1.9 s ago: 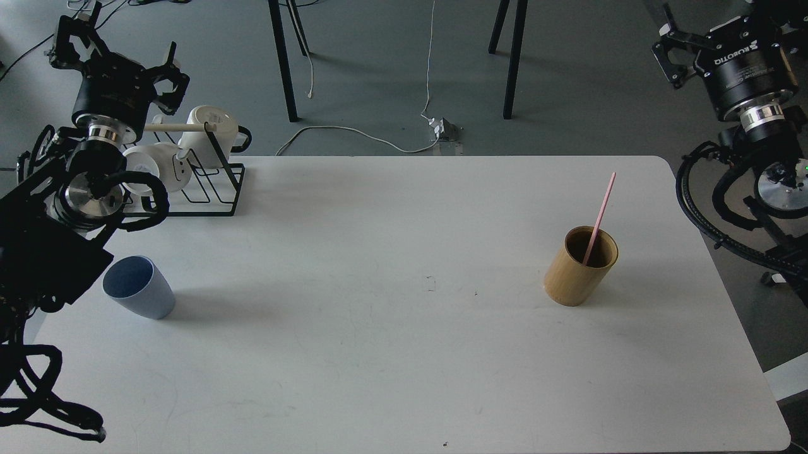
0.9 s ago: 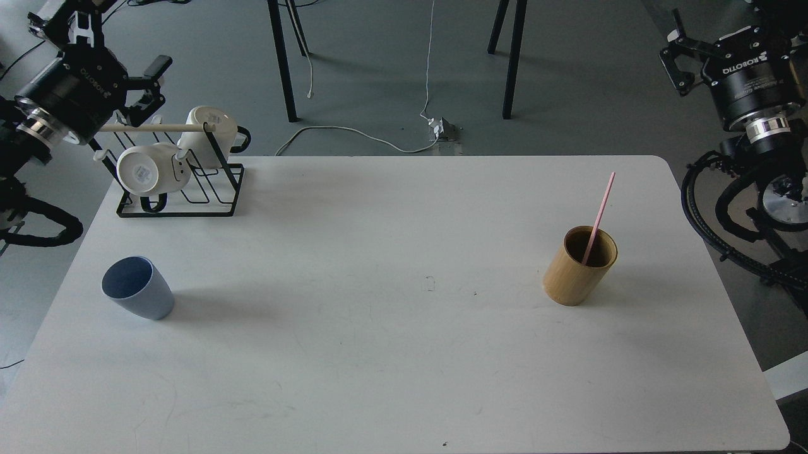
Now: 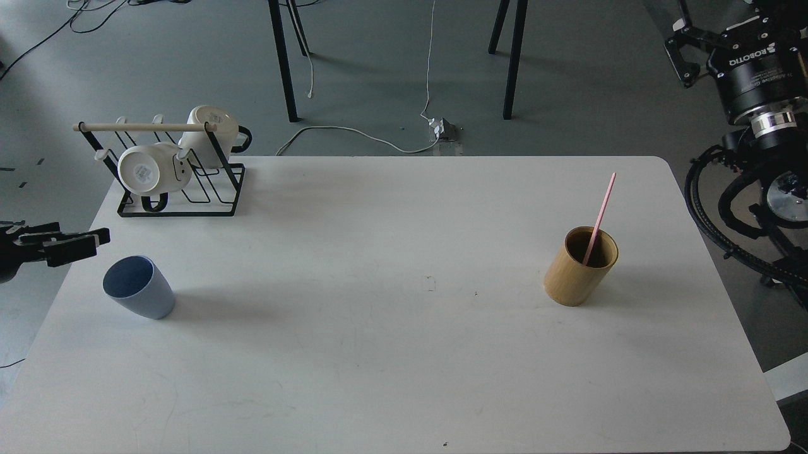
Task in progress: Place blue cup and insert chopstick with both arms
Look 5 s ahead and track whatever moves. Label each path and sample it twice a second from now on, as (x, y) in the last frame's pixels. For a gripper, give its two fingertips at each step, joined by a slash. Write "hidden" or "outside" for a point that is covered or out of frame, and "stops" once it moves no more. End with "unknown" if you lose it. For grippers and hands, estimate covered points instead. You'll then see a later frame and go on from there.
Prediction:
blue cup: (139, 288) (139, 288) (139, 288) (184, 270) (235, 263) (342, 283) (396, 272) (413, 277) (413, 285) stops
robot's left gripper: (101, 236)/(55, 229) (112, 257)/(79, 253) (107, 278)/(95, 276) (115, 259)/(115, 258) (214, 236)/(214, 235) (332, 252)/(332, 252) (387, 241)/(386, 238) (404, 248)/(402, 244) (410, 259)/(395, 236) (420, 54)/(397, 90) outside
robot's right gripper: outside outside outside outside outside outside outside outside outside outside (713, 78)/(733, 111)

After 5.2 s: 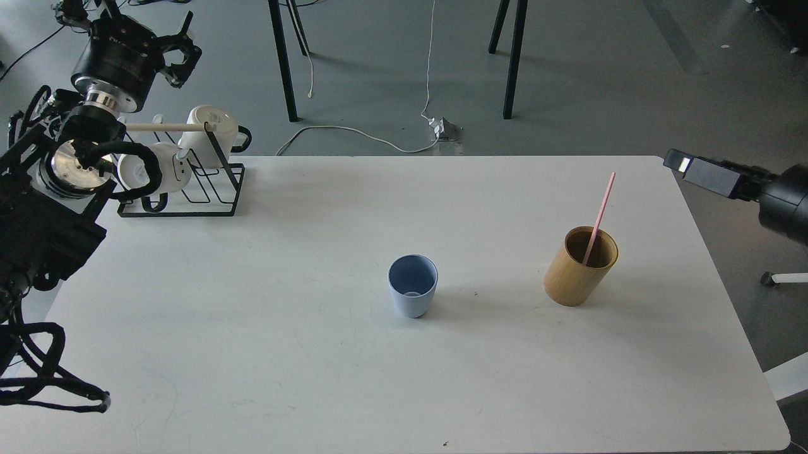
pink chopstick: (595, 233) (595, 233) (593, 233) (591, 233) (611, 174) (565, 110) (437, 185) (426, 230) (419, 248) stops
robot's left gripper: outside/(203, 18) outside/(187, 18) outside/(186, 15) outside/(184, 10) outside/(181, 8) outside/(172, 4) outside/(169, 5) outside/(166, 6) outside/(164, 5) outside/(167, 4) outside/(193, 10)
robot's right gripper: (680, 141)/(714, 150) (622, 203)/(643, 202) (597, 204)/(614, 203) (597, 202)/(598, 202) (632, 152)/(633, 152) (545, 69)/(545, 69) (437, 164)/(437, 164) (427, 193)/(435, 191) (423, 189)/(449, 184) outside/(533, 12) outside

